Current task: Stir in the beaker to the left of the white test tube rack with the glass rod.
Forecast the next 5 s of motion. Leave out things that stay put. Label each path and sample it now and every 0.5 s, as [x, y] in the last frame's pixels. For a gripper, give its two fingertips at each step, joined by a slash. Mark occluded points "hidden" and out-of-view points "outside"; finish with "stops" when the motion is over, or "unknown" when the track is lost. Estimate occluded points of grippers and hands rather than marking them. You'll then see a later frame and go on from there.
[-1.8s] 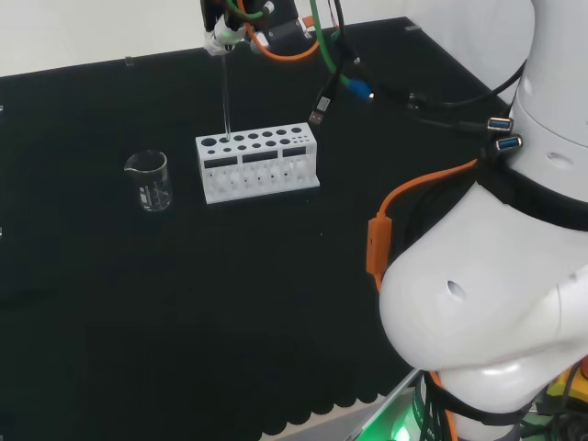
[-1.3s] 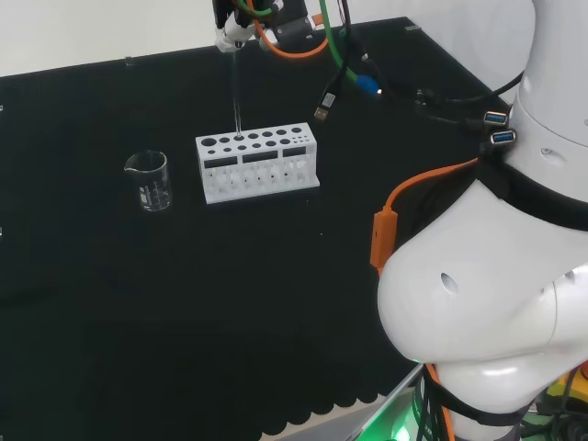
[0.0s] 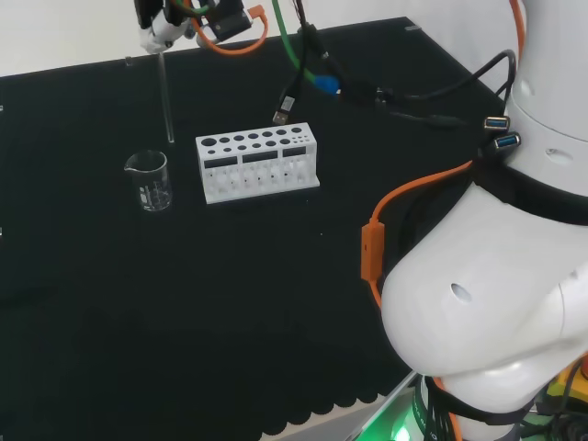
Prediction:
glass stirring rod: [165, 91] [141, 93] [135, 101] [141, 109] [144, 125] [148, 140] [151, 144] [152, 140] [153, 137] [149, 139] [145, 141]
robot gripper: [162, 50]/[153, 49] [136, 51]/[127, 50] [130, 59]/[120, 57] [135, 68]/[126, 66] [140, 85]/[131, 83] [144, 102]/[136, 100] [147, 106]/[139, 104] [149, 101]/[141, 99] [152, 96]/[143, 95] [147, 100]/[138, 98] [142, 103]/[133, 101]

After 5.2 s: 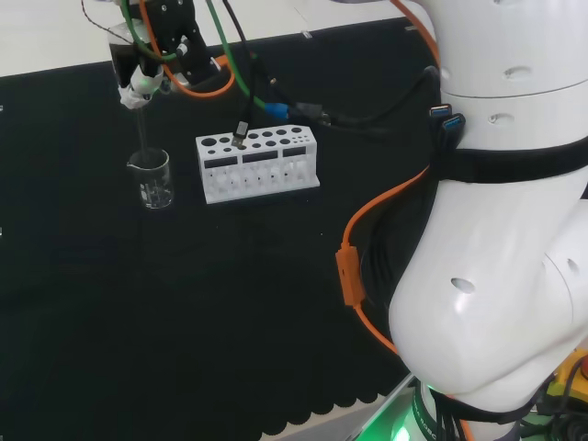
glass stirring rod: [143, 142] [138, 141] [146, 130] [158, 141] [156, 154] [147, 146] [148, 139] stops
robot gripper: [140, 105]/[131, 102] [133, 102]/[125, 99] [143, 90]/[134, 87] [156, 102]/[148, 99] [159, 119]/[150, 115] [146, 109]/[137, 106] [145, 99]/[137, 96] stops

